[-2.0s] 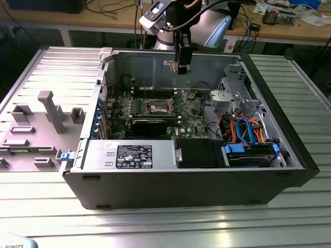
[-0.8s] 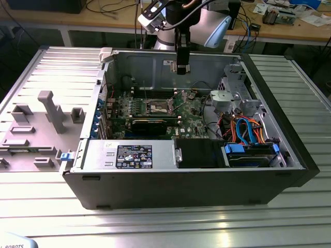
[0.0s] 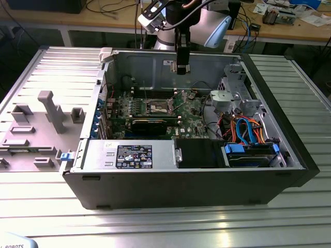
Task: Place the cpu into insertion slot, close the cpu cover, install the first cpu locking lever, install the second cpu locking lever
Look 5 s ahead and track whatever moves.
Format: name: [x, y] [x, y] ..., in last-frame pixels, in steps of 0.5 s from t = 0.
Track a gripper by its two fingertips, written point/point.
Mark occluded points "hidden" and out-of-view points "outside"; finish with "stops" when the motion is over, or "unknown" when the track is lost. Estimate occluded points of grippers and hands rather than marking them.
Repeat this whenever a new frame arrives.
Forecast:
silver CPU chip: [180, 67] [180, 67] [179, 68] [177, 68] [176, 68] [176, 68] [176, 68] [174, 71] [172, 75] stops
gripper: [181, 74]/[180, 64] [181, 74]/[180, 64] [180, 74]/[180, 64] [177, 74]/[177, 65] [176, 75]/[176, 65] [176, 75]/[176, 65] [176, 75]/[176, 65] [172, 79]/[171, 69] [172, 82]/[170, 72] stops

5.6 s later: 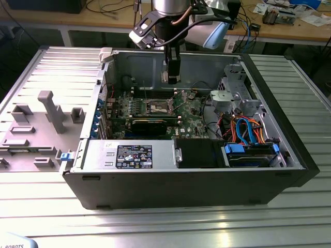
gripper: [172, 83]/[170, 73] [172, 83]/[170, 73] [172, 84]/[170, 74] [172, 84]/[170, 74] [172, 85]/[170, 75] [171, 85]/[170, 75] [171, 85]/[170, 75] [171, 85]/[170, 75] [171, 85]/[170, 75] [171, 86]/[169, 76] [168, 89]/[167, 79]

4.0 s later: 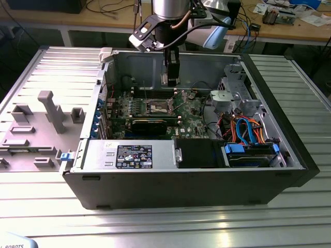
silver CPU chip: [170, 80] [170, 81] [169, 82] [168, 84] [166, 87] [165, 89] [165, 89] [165, 89] stops
gripper: [171, 85]/[170, 75] [171, 86]/[169, 76] [168, 89]/[167, 79] [167, 92]/[165, 82] [166, 94]/[165, 84] [166, 96]/[165, 85] stops

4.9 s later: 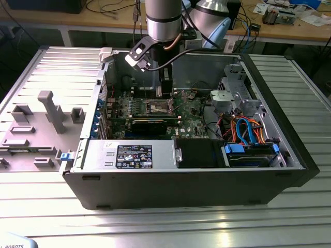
silver CPU chip: [164, 92] [164, 92] [164, 93] [164, 93] [163, 96] [163, 98] [162, 100] [162, 101] [161, 102] stops
gripper: [166, 98]/[164, 88] [166, 98]/[164, 88] [166, 98]/[164, 88] [164, 99]/[163, 89] [164, 102]/[163, 92] [163, 104]/[162, 94] [163, 105]/[162, 95] [162, 108]/[161, 98] stops

